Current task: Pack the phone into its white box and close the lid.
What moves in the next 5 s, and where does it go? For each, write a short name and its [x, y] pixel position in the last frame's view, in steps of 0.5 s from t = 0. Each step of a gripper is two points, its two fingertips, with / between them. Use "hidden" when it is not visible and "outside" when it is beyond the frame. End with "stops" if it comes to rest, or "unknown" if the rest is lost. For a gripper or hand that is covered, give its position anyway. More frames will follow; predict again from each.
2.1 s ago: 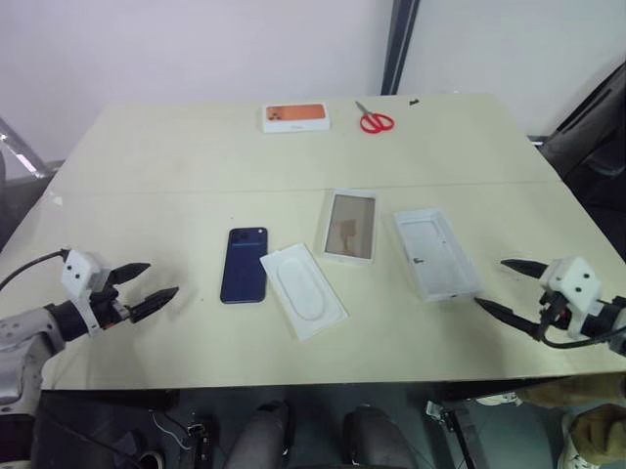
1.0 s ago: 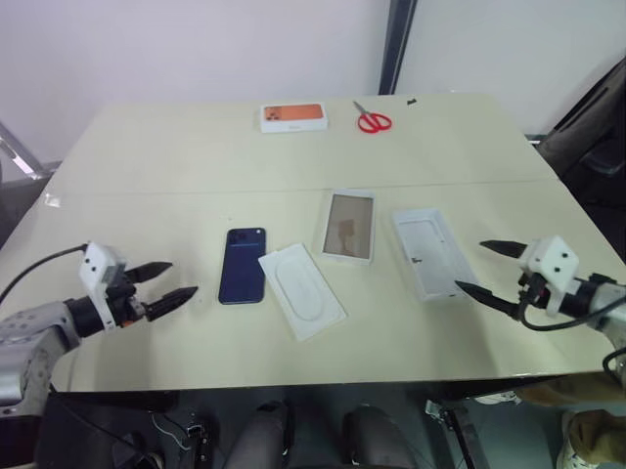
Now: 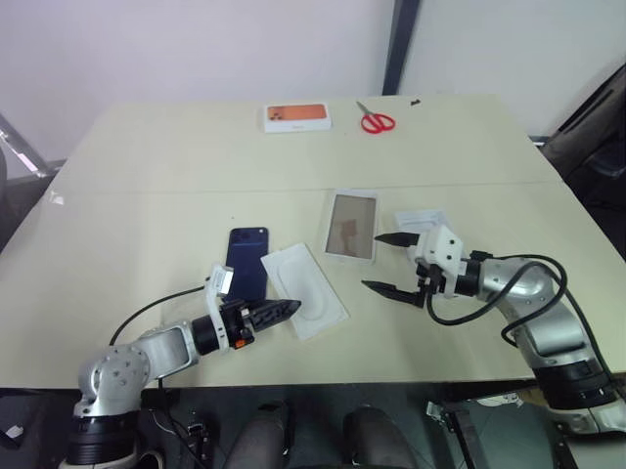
white insert tray: [303, 290] [307, 287] [310, 281] [303, 267] [296, 254] [290, 239] [305, 242] [319, 245] [322, 250] [327, 255] [331, 259]
white box base with brown interior: [350, 226] [350, 226] [350, 226] [350, 227] [349, 228] [343, 242] [338, 252] [333, 263] stops
left gripper: [301, 302]/[291, 306] [300, 301]/[292, 305] [295, 299]/[291, 301] [286, 282]/[282, 284] [277, 265]/[273, 267] [270, 248]/[267, 250] [284, 252]/[281, 254] [297, 255]/[294, 257] [287, 252]/[280, 250] [275, 249]/[262, 241] [265, 247]/[247, 234]
right gripper: [361, 281]/[374, 237] [361, 277]/[375, 234] [359, 273]/[373, 233] [351, 270]/[362, 243] [343, 267]/[350, 253] [337, 280]/[342, 273] [354, 279]/[359, 261] [371, 278]/[377, 250] [363, 267]/[369, 248] [341, 258]/[345, 248] [325, 253]/[328, 250]

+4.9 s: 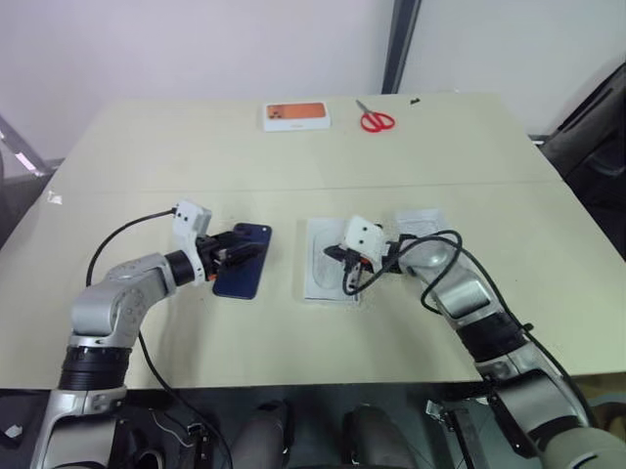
dark blue phone: [243, 261] [243, 261] [243, 261] [237, 262] [235, 263] [244, 264] [245, 258] [242, 258] [239, 255] [231, 251] [238, 242]
left gripper: [265, 246]/[247, 234] [265, 249]/[246, 236] [260, 247]/[239, 236] [222, 245]/[214, 246] [221, 256]/[215, 261] [235, 259]/[227, 266] [253, 257]/[241, 265] [247, 261]/[238, 267] [241, 261]/[236, 265] [234, 256]/[230, 260] [242, 244]/[238, 248]
right gripper: [324, 251]/[327, 248] [332, 261]/[334, 258] [327, 259]/[329, 256] [291, 234]/[292, 231] [257, 257]/[259, 254] [261, 260]/[263, 257] [263, 260]/[265, 257] [261, 261]/[263, 258] [262, 257]/[264, 253] [277, 248]/[284, 237] [312, 301]/[317, 267]

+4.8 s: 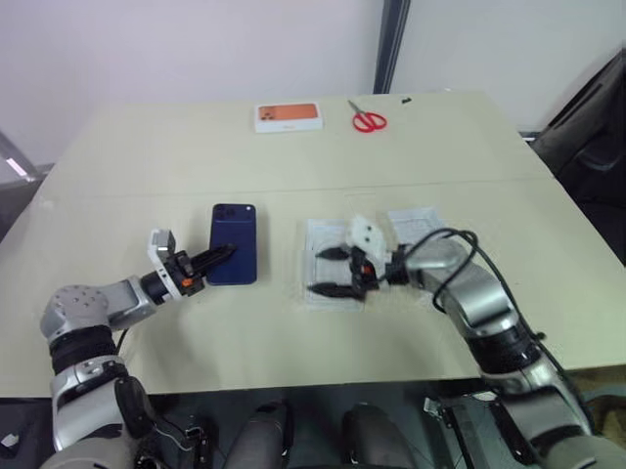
dark blue phone: [233, 244] [246, 237] [249, 236] [263, 225] [275, 238] [290, 258] [309, 273] [320, 271] [329, 265] [347, 262] [366, 262]
white insert tray: [331, 261] [331, 261] [333, 263] [313, 274] [311, 274] [311, 275] [313, 275] [320, 271] [330, 266] [348, 263] [367, 263]
white box base with brown interior: [331, 263] [331, 263] [333, 265] [313, 277] [311, 277] [311, 277] [313, 277] [320, 272] [330, 267] [348, 264] [367, 264]
white box lid with blue phone picture: [430, 252] [430, 252] [436, 254] [436, 254] [436, 254] [436, 254] [436, 254] [439, 255] stops
left gripper: [236, 247]/[233, 251] [250, 240]/[246, 244] [254, 240]/[250, 244] [266, 231]/[262, 234] [279, 244]/[275, 248] [293, 261]/[289, 265] [294, 258]/[291, 265] [298, 258]/[295, 263] [304, 262]/[302, 261] [320, 263]/[318, 261] [338, 263]/[335, 261]
right gripper: [307, 287]/[316, 255] [319, 321]/[320, 285] [321, 307]/[322, 301] [301, 319]/[302, 313] [317, 317]/[321, 282] [349, 298]/[358, 261] [353, 289]/[363, 253] [354, 277]/[361, 253] [357, 263]/[360, 254] [371, 257]/[373, 254] [389, 256]/[391, 253]

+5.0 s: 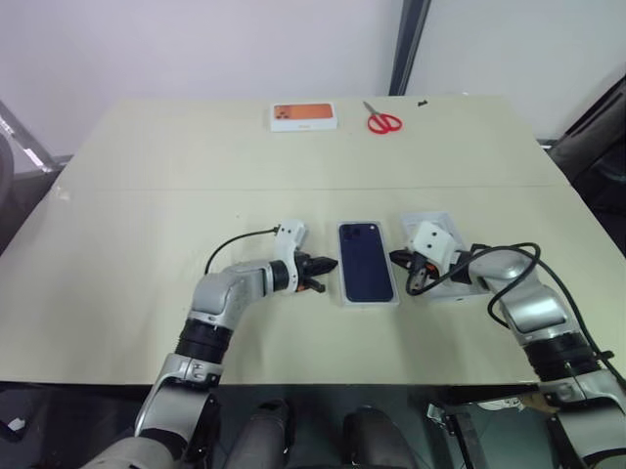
white box lid with blue phone picture: [443, 256] [443, 256] [443, 256] [443, 256] [443, 256] [439, 254] [437, 253] [425, 230] [411, 201] [366, 183] [309, 229]
left gripper: [338, 263]/[335, 261] [319, 254]/[308, 246] [301, 261]/[284, 237] [290, 275]/[274, 246] [278, 289]/[265, 255] [284, 294]/[275, 257] [292, 294]/[282, 256] [294, 291]/[282, 254] [294, 288]/[281, 252] [293, 273]/[277, 240] [285, 244]/[265, 216]
right gripper: [389, 256]/[391, 253] [393, 254]/[405, 237] [398, 255]/[423, 230] [399, 262]/[425, 242] [400, 270]/[427, 254] [398, 270]/[425, 257] [395, 268]/[410, 263] [388, 243]/[398, 240] [380, 213]/[387, 211] [347, 199]/[358, 199] [303, 244]/[311, 245]

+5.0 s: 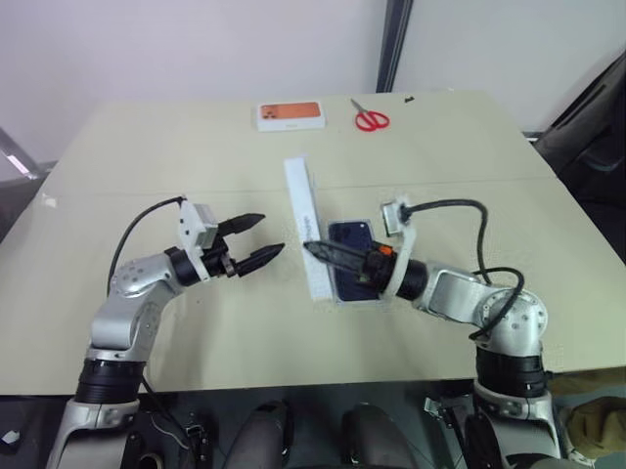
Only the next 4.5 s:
white box lid with blue phone picture: [309, 229] [305, 250] [323, 253] [341, 256] [355, 259] [359, 258] stops
left gripper: [285, 244]/[265, 216] [283, 254]/[280, 251] [294, 252]/[291, 249] [305, 250]/[303, 248] [309, 255]/[306, 253] [324, 254]/[322, 252] [331, 252]/[329, 250] [328, 238]/[325, 236] [342, 236]/[339, 234] [336, 244]/[317, 225]
right gripper: [303, 244]/[311, 245] [297, 251]/[305, 252] [331, 240]/[337, 240] [365, 229]/[369, 228] [383, 229]/[386, 226] [383, 235]/[386, 233] [385, 239]/[388, 237] [391, 228]/[394, 226] [366, 248]/[369, 245] [355, 249]/[375, 224]

